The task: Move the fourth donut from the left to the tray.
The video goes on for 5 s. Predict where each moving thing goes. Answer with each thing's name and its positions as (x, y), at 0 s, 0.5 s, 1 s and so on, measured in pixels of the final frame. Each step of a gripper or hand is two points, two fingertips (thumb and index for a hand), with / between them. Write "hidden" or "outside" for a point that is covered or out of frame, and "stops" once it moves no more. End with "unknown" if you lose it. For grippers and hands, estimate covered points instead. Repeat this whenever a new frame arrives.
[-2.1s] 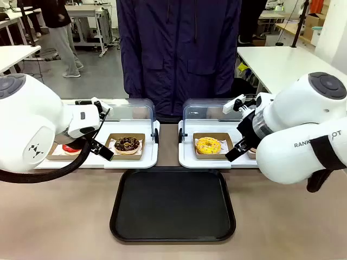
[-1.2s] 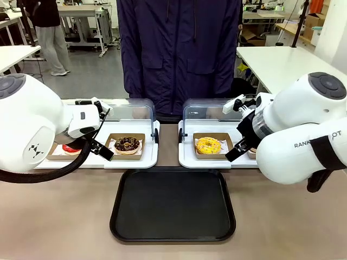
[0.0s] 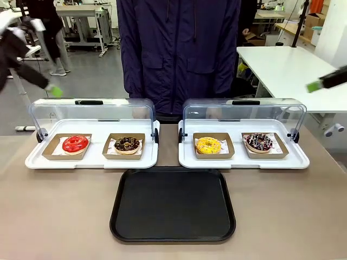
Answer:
robot's left gripper: (67, 98)/(58, 92) (12, 99)/(15, 96) outside outside outside stops
robot's right gripper: (316, 84)/(304, 89) outside outside outside stops

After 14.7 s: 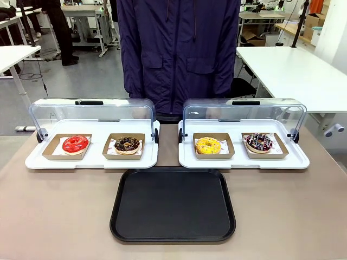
hand on the left: (146, 118)/(142, 122) (146, 118)/(142, 122) (146, 118)/(142, 122) (146, 118)/(142, 122) (146, 118)/(142, 122) (146, 118)/(142, 122) (146, 118)/(142, 122) (146, 118)/(142, 122) (146, 118)/(142, 122) (143, 118)/(138, 122) (138, 118)/(133, 122)
hand on the right: (207, 118)/(211, 122) (207, 118)/(211, 122) (207, 118)/(211, 122) (207, 118)/(211, 122) (207, 118)/(211, 122) (207, 118)/(211, 122) (217, 111)/(221, 117) (243, 94)/(245, 104) (268, 76)/(269, 90) (271, 88)/(274, 103) (269, 90)/(273, 103)

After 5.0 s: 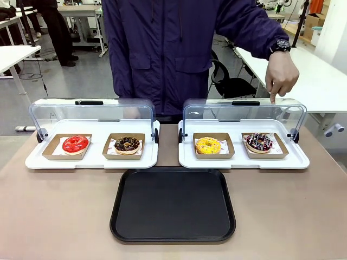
hand on the left: (138, 118)/(133, 122) (129, 118)/(124, 122) (133, 118)/(128, 122) (142, 118)/(137, 122) stops
robot's right gripper: outside outside outside (333, 98)/(336, 111) (302, 118)/(308, 137) (284, 136)/(290, 156) (284, 137)/(290, 157) (284, 138)/(289, 159) (279, 140)/(284, 161) stops

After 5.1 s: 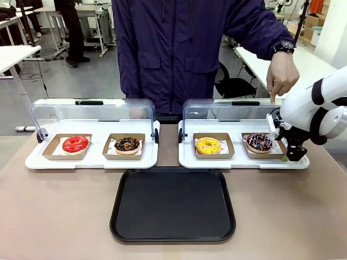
white-drizzled chocolate donut in paper box: (265, 145) (265, 145) (264, 144) (262, 142) (262, 142) (264, 137) (265, 129) (250, 130) (233, 134) (218, 137) (211, 137)
hand on the right: (269, 91)/(273, 103) (269, 91)/(273, 103) (269, 91)/(273, 103) (269, 91)/(273, 103) (226, 95)/(230, 99) (209, 117)/(213, 122) stops
robot's right gripper: (277, 142)/(282, 161) (276, 151)/(278, 157) (278, 155)/(279, 155) (278, 155)/(278, 156) (278, 155)/(278, 156) (280, 151)/(280, 151) (283, 143)/(283, 144) (267, 147)/(267, 148) (240, 153)/(240, 153) (237, 154)/(237, 155) (232, 155)/(232, 155)

